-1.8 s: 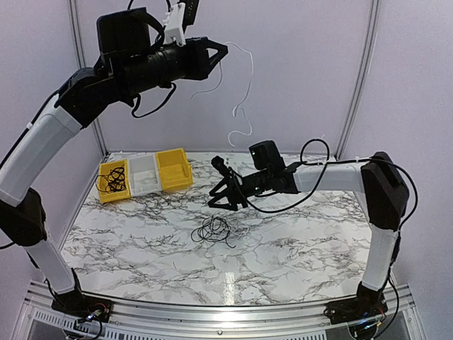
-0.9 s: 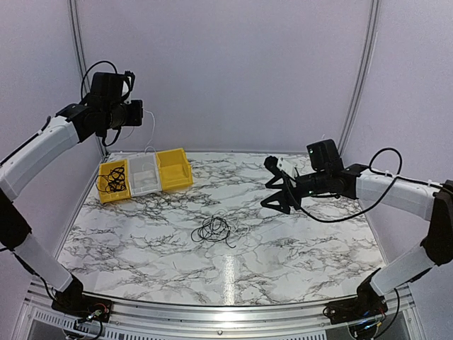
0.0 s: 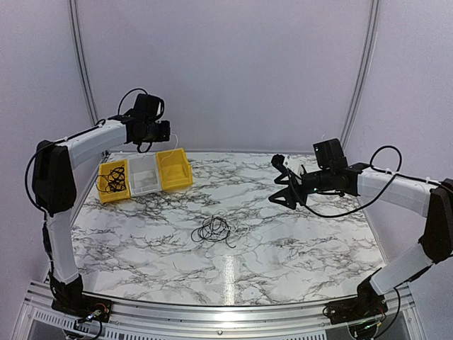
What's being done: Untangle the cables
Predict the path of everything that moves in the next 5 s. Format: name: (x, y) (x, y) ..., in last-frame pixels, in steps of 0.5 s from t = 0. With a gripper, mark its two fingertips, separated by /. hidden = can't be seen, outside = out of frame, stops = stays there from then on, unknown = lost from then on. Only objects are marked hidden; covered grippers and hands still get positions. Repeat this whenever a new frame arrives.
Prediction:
white cable: (170, 159) (170, 167) (171, 170) (171, 170) hidden hidden (171, 170) (171, 170) (171, 170) (171, 170) hidden
white cable: (228, 225) (228, 225) (228, 225) (228, 225) (228, 224) (230, 222) (237, 204) (258, 142) (259, 165) (260, 186) (248, 182)
white cable: (232, 228) (232, 228) (232, 228) (232, 228) (232, 228) (233, 228) (238, 228) (250, 234) (254, 237) stops
black cable: (213, 231) (213, 231) (213, 231) (213, 231) (213, 231) (212, 232) (216, 235) (223, 238) stops
black cable: (214, 229) (214, 229) (214, 229) (214, 229) (214, 230) (214, 230) (217, 232) (222, 237) stops
robot's left gripper: (163, 133)/(163, 133) (171, 158)/(171, 157) (169, 156)/(174, 156) (165, 138)/(176, 137) (189, 206)/(201, 210) (198, 215)/(210, 220) (231, 212)/(242, 215) (239, 226)/(243, 227) (229, 221)/(239, 222) (216, 192)/(227, 196) (234, 193)/(244, 201)
robot's right gripper: (270, 199)/(276, 182) (270, 200)/(276, 183) (270, 203)/(275, 186) (267, 218)/(270, 205) (247, 229)/(250, 220) (245, 227)/(245, 227) (248, 198)/(248, 198) (283, 114)/(283, 114) (281, 134)/(281, 134) (278, 157)/(278, 157) (272, 164)/(272, 164)

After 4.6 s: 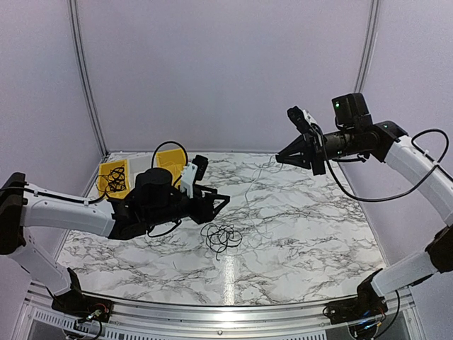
white cable: (259, 190) (243, 179) (228, 168) (206, 149) (187, 143) (177, 159) (173, 163) (171, 165) (170, 167) (170, 167) hidden
robot's left gripper: (217, 193)/(229, 200) (241, 194)/(245, 198) (239, 186)/(239, 186) (197, 138)/(198, 138) (176, 131)/(176, 131) (166, 145)/(166, 145) (155, 146)/(155, 146) (166, 159)/(167, 159) (160, 159)/(173, 157) (157, 148)/(174, 148) (202, 192)/(215, 203)
robot's right gripper: (277, 159)/(277, 159) (272, 166)/(272, 166) (274, 175)/(273, 167) (279, 223)/(280, 213) (278, 224)/(281, 215) (280, 223)/(282, 214) (280, 223)/(282, 214) (280, 223)/(282, 214) (275, 220)/(274, 206) (296, 231)/(280, 215) (289, 229)/(287, 228)

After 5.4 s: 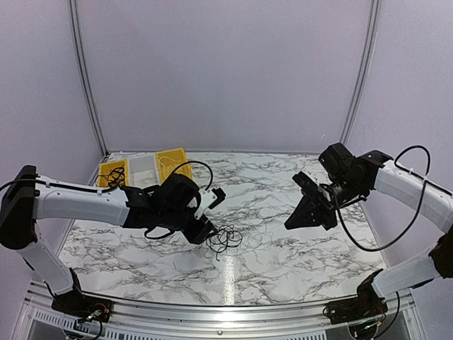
white cable: (254, 237) (254, 237) (254, 237) (254, 236) (250, 230) (253, 216) (257, 215) (206, 165) (180, 152) (176, 167) (173, 169)
robot's left gripper: (206, 221)/(217, 233) (215, 223)/(228, 237) (229, 217)/(241, 227) (239, 218)/(251, 223) (247, 226)/(247, 226) (254, 190)/(254, 190) (252, 195)/(252, 195) (202, 156)/(202, 156) (171, 131)/(172, 131) (175, 148)/(175, 148) (164, 148)/(164, 148)
robot's right gripper: (286, 227)/(286, 227) (289, 233)/(289, 219) (285, 231)/(287, 217) (279, 229)/(282, 217) (280, 228)/(283, 216) (266, 191)/(268, 175) (260, 198)/(260, 198) (276, 195)/(277, 186) (292, 229)/(284, 211) (293, 239)/(286, 221) (290, 236)/(285, 218)

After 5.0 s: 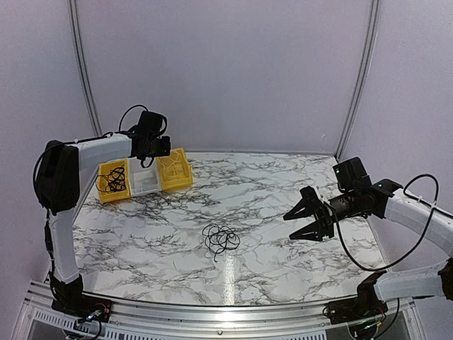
black cable: (220, 239) (220, 239) (220, 239) (220, 239) (220, 239) (220, 239) (220, 239) (224, 237) (230, 213) (232, 212) (236, 213)
black cable: (223, 239) (223, 239) (223, 239) (223, 239) (223, 239) (223, 239) (223, 240) (227, 239) (232, 223) (234, 222) (237, 222)
robot's left gripper: (162, 148)/(162, 148) (170, 164)/(170, 164) (163, 160)/(174, 158) (148, 135)/(163, 131) (166, 167)/(181, 169) (192, 221)/(203, 225) (200, 240)/(207, 240) (211, 232)/(211, 232) (215, 198)/(215, 198) (223, 197)/(224, 197) (224, 200)/(224, 200)
robot's right gripper: (290, 236)/(285, 218) (289, 236)/(284, 219) (288, 237)/(283, 220) (287, 237)/(282, 221) (284, 232)/(282, 217) (258, 219)/(259, 210) (249, 232)/(250, 223) (250, 231)/(251, 222) (252, 192)/(252, 176) (231, 216)/(230, 202) (230, 202)/(230, 201)

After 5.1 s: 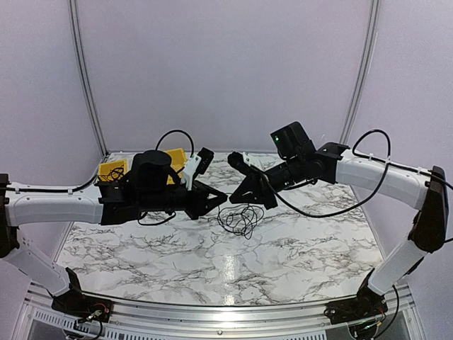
black cable: (237, 214) (239, 199) (264, 149) (273, 160) (263, 202) (256, 217) (252, 223) (253, 222) (237, 199) (199, 169) (155, 150)
black cable: (239, 222) (234, 215) (238, 218) (246, 222) (251, 221) stops
robot's left gripper: (224, 197)/(227, 199) (227, 191)/(233, 192) (231, 210)/(232, 210) (223, 207)/(230, 207) (212, 187)/(222, 190) (228, 188)/(237, 198) (236, 197)/(242, 206) (244, 200)/(247, 206) (239, 199)/(239, 199) (183, 139)/(183, 139) (139, 132)/(139, 132)
robot's right gripper: (231, 201)/(231, 201) (236, 190)/(236, 190) (276, 122)/(275, 122) (272, 145)/(272, 145) (267, 190)/(267, 190) (257, 204)/(257, 204) (253, 210)/(253, 210) (253, 209)/(253, 209) (272, 201)/(272, 188) (289, 203)/(294, 189) (291, 200)/(297, 186)

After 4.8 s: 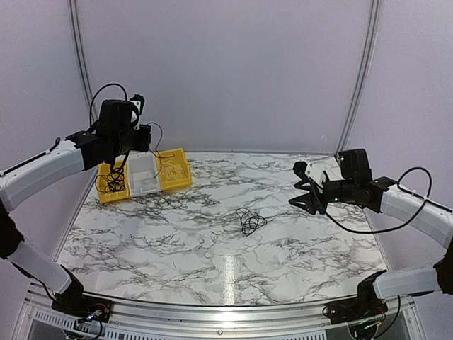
black cable: (157, 147) (149, 155) (143, 158) (136, 161) (142, 169) stops
robot's left gripper: (145, 133)/(145, 133) (136, 138)/(136, 138) (129, 145)/(129, 145) (125, 141)/(125, 141) (133, 160)/(133, 160) (130, 162)/(139, 163) (122, 137)/(135, 136) (123, 147)/(138, 146) (125, 150)/(135, 149) (131, 154)/(134, 153) (131, 159)/(131, 159)
robot's right gripper: (290, 201)/(296, 186) (291, 200)/(297, 185) (292, 200)/(298, 185) (291, 202)/(297, 187) (291, 203)/(297, 188) (291, 203)/(297, 188) (290, 206)/(295, 191) (289, 211)/(294, 196) (288, 213)/(293, 199) (288, 215)/(293, 201) (288, 217)/(293, 203)

